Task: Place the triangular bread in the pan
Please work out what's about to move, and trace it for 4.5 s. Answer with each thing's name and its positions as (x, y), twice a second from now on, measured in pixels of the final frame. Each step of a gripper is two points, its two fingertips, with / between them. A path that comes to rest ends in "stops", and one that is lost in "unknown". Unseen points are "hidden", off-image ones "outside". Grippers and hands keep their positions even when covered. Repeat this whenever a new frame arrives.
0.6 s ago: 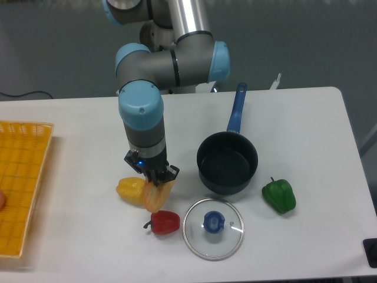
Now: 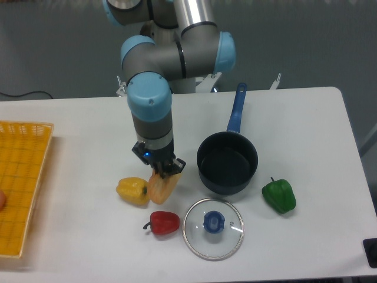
triangular bread: (162, 186) (176, 178) (190, 170) (205, 163) (221, 161) (220, 163) (220, 166) (222, 167) (232, 171) (237, 173)
gripper: (165, 178)/(160, 175) (170, 164)/(166, 161) (180, 158)/(175, 155) (211, 154)/(207, 151) (228, 153)/(223, 149) (225, 155)/(220, 151) (225, 159)/(219, 153) (229, 160)/(219, 152) (233, 164)/(213, 147) (233, 165)/(210, 145)

